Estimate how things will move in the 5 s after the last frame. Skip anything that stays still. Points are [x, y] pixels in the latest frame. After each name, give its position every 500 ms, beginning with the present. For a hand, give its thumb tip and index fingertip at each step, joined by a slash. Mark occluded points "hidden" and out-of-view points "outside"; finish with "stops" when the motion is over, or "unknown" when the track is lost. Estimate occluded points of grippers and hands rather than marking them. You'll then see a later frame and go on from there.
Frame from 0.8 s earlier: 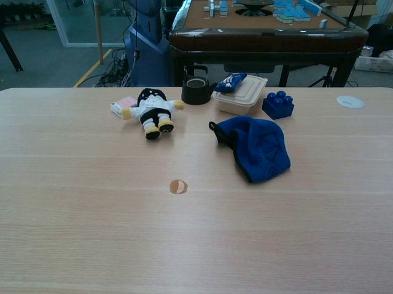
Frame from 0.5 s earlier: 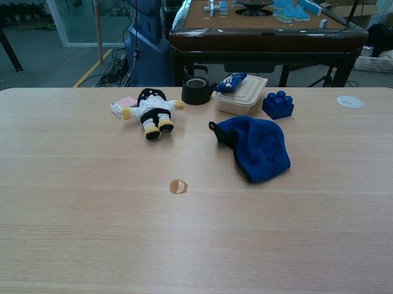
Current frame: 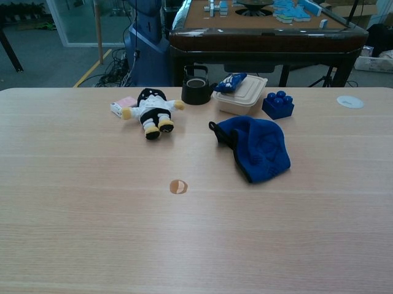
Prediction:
blue cloth with black trim: [255, 146] [255, 146] [255, 146] [255, 146] [256, 145] [235, 122] [197, 111] [168, 127] [162, 162] [162, 183] [197, 179]
five-fingered robot hand: outside [332, 139]/[298, 81] [294, 145]/[267, 97] [263, 150]/[242, 113] [256, 146]/[244, 123] [233, 109]/[229, 92] [196, 95]/[192, 76] [163, 119]/[158, 102] [159, 162]/[152, 145] [160, 186]/[152, 166] [198, 178]/[189, 159]

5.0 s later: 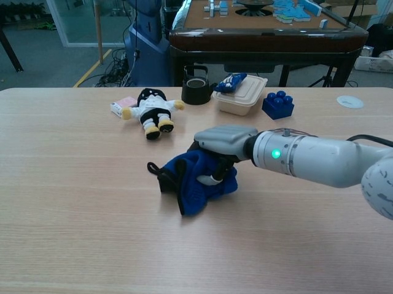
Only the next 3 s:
blue cloth with black trim: [197, 179] [209, 157] [161, 187] [166, 197] [216, 156] [263, 123] [268, 130]
five-fingered robot hand: [198, 178]/[189, 159] [208, 156]/[201, 140] [158, 189]/[150, 168] [166, 195]/[157, 174] [215, 154]/[209, 137] [262, 111]/[259, 94] [289, 114]/[277, 75]

